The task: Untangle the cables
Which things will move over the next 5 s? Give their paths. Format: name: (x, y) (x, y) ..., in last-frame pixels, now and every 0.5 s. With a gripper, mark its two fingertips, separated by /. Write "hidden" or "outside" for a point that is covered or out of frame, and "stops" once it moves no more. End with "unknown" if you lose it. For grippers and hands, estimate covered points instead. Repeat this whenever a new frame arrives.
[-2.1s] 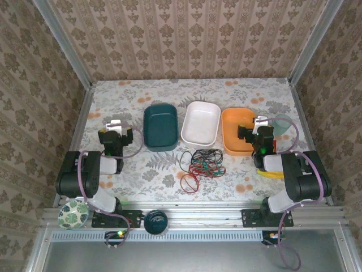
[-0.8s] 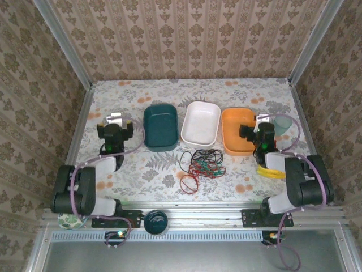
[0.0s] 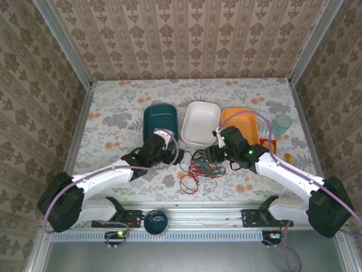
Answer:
short red cable: (206, 169) (206, 170) (211, 168) (220, 162) (220, 155) (213, 159) (211, 159) (208, 158) (206, 158) (206, 157) (211, 147)
long red cable: (193, 179) (193, 179) (198, 179) (209, 178) (215, 169) (209, 174) (207, 176) stops
short red cable: (203, 171) (203, 171) (205, 170) (210, 168) (208, 163) (204, 165) (202, 165) (201, 164) stops
green cable: (208, 167) (209, 168) (211, 164) (214, 156) (216, 148) (209, 151) (209, 150) (206, 149) (203, 148) (200, 148) (198, 148)
black cable: (203, 158) (203, 158) (202, 160) (200, 161) (195, 162) (188, 165) (187, 166) (185, 167) (183, 168) stops
robot's left gripper: (162, 143)/(181, 150) (184, 147)/(200, 157) (191, 151)/(200, 158) (196, 156)/(197, 157) (182, 156)/(190, 162) (190, 141)/(203, 155) (208, 149)/(208, 150) (208, 148)/(208, 148) (198, 152)/(198, 152) (198, 154)/(198, 154) (195, 152)/(195, 152)
robot's right gripper: (207, 152)/(217, 149) (215, 165)/(221, 164) (217, 165)/(218, 164) (226, 146)/(226, 146) (228, 134)/(228, 134) (216, 141)/(217, 142) (219, 140)/(219, 140) (230, 134)/(230, 134) (221, 134)/(227, 137) (209, 140)/(216, 142) (216, 139)/(216, 139)

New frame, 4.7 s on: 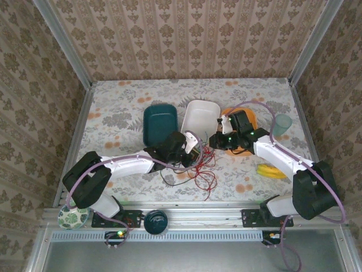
short red cable: (205, 156) (216, 139) (254, 108) (251, 113) (240, 126) (239, 134) (239, 138) stops
long red cable: (205, 175) (205, 175) (205, 175) (205, 175) (205, 175) (205, 175) (205, 175) (205, 175) (205, 175) (211, 165) (224, 146)
short red cable: (200, 164) (198, 163) (198, 163) (198, 163) (198, 163) (198, 163) (198, 163) (198, 163) (198, 163) (200, 161) (206, 156)
robot's left gripper: (198, 154)/(198, 154) (192, 154)/(192, 154) stops
robot's right gripper: (209, 144)/(210, 144) (231, 123)/(232, 123) (267, 96)/(268, 97) (265, 95)/(266, 95) (249, 111)/(250, 111) (248, 120)/(248, 121) (251, 123)/(259, 132) (217, 139)/(226, 141) (211, 157)/(216, 158) (217, 151)/(217, 151) (244, 107)/(244, 107)

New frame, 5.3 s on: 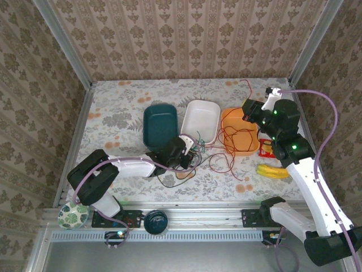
long red cable: (228, 139) (225, 136) (226, 124) (229, 119) (239, 113) (239, 116) (231, 144) (230, 147) stops
robot's right gripper: (245, 100)/(245, 100) (232, 99)/(232, 99) (247, 78)/(247, 78) (258, 67)/(258, 68) (279, 49)/(280, 50) (273, 57)/(273, 57) (255, 120)/(256, 120) (247, 133)/(248, 133) (245, 127)/(254, 131) (242, 129)/(251, 133) (235, 137)/(244, 141)

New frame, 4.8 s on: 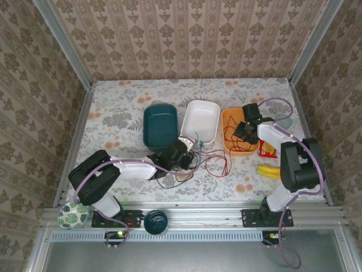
orange tray: (240, 131) (233, 130) stops
short red cable: (239, 138) (232, 137) stops
robot's right gripper: (239, 134)/(247, 138) (227, 136)/(234, 139) (227, 126)/(235, 128) (248, 121)/(251, 124) (248, 125)/(250, 127) (250, 127)/(252, 130) (249, 129)/(250, 130) (253, 126)/(253, 127) (237, 127)/(237, 127) (235, 128)/(243, 132) (236, 126)/(244, 129)

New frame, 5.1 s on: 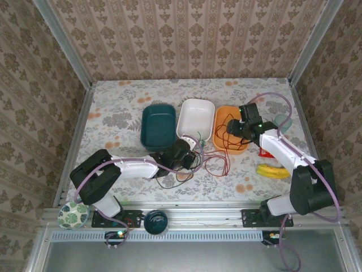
short red cable: (215, 158) (215, 158) (220, 150) (240, 100) (235, 122) (230, 133) stops
robot's right gripper: (231, 128)/(240, 130) (223, 159)/(230, 159) (227, 147)/(227, 147) (249, 105)/(249, 105) (241, 115)/(241, 115) (234, 133)/(234, 133) (234, 124)/(243, 128) (229, 150)/(239, 152) (223, 169)/(232, 169) (223, 164)/(224, 164) (231, 122)/(231, 122)

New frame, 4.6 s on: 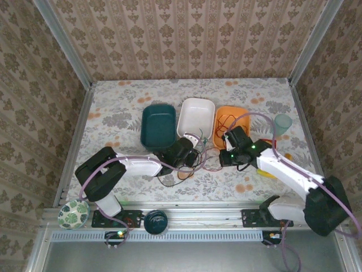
long red cable: (223, 144) (225, 140) (228, 135) (229, 133) stops
green cable: (201, 143) (204, 145) (207, 147) (210, 150) (208, 154) (209, 152) (213, 142) (213, 134) (206, 128) (200, 123) (199, 126)
robot's left gripper: (194, 149)/(194, 149) (195, 150)/(195, 150) (198, 152)/(198, 152) (203, 152)/(206, 155) (189, 144)/(199, 150) (195, 149)/(204, 155) (196, 155)/(201, 160) (196, 156)/(197, 156) (192, 158)/(193, 158) stops
robot's right gripper: (222, 160)/(222, 160) (232, 121)/(233, 121) (235, 122)/(244, 126) (233, 128)/(241, 131) (213, 137)/(221, 137) (216, 145)/(219, 145) (215, 138)/(216, 138) (228, 126)/(229, 126) (242, 117)/(242, 117) (212, 116)/(213, 117) (200, 127)/(206, 129)

